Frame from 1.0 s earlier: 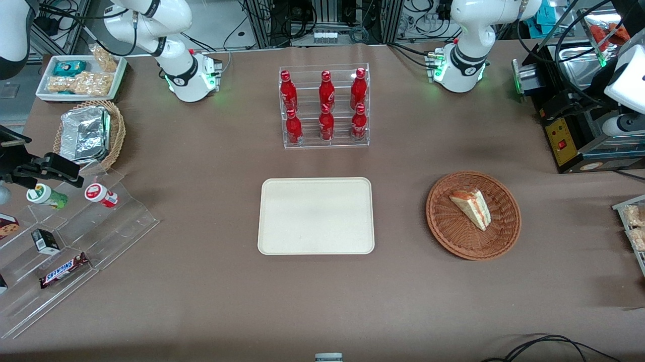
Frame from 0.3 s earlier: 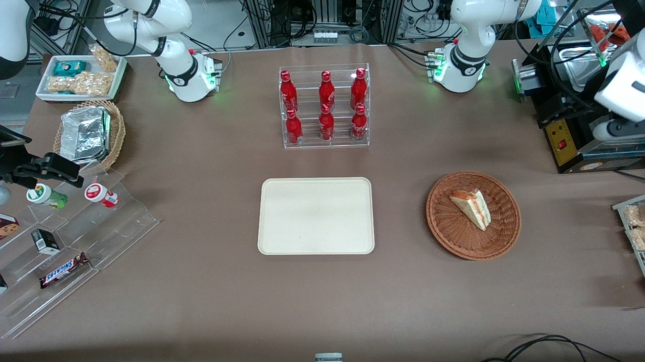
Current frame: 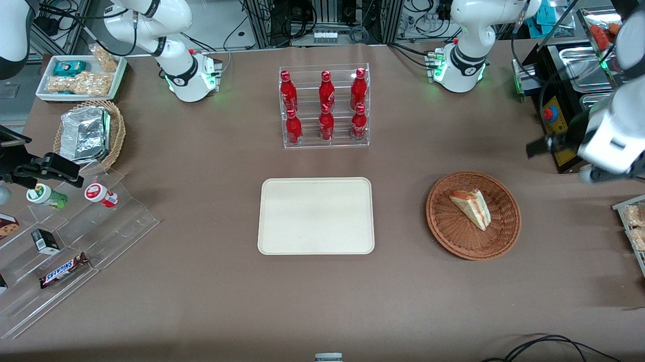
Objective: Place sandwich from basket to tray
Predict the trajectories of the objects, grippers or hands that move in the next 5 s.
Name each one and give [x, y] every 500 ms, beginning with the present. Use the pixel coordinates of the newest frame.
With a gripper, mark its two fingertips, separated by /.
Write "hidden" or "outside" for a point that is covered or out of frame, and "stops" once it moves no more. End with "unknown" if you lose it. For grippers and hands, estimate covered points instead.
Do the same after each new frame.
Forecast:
wedge sandwich: [472, 208] [472, 208] [472, 208] [472, 208] [472, 208] [472, 210] [472, 212] hidden hidden [322, 205] [322, 206]
gripper: [529, 155]/[568, 146] [497, 211]/[524, 194] [475, 220]/[495, 201] [467, 214]/[485, 195] [461, 216]/[478, 198] [467, 213]/[472, 208] [470, 208]/[474, 205] [420, 195]/[424, 193] [351, 198]/[355, 197] [325, 195]/[331, 195] [328, 199]/[334, 199]

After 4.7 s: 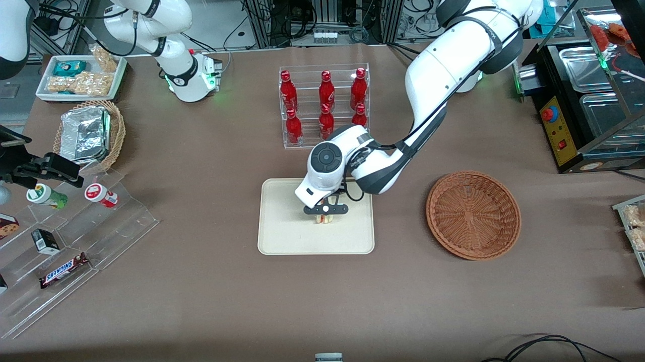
gripper: [321, 196]/[327, 195] [330, 203]/[336, 203] [320, 205]/[329, 205] [310, 204]/[334, 204] [328, 214]/[358, 208] [410, 185]/[448, 178] [483, 156]/[523, 143] [519, 156]/[558, 139] [534, 139]/[575, 126] [537, 120]/[580, 111] [540, 120]/[584, 113]

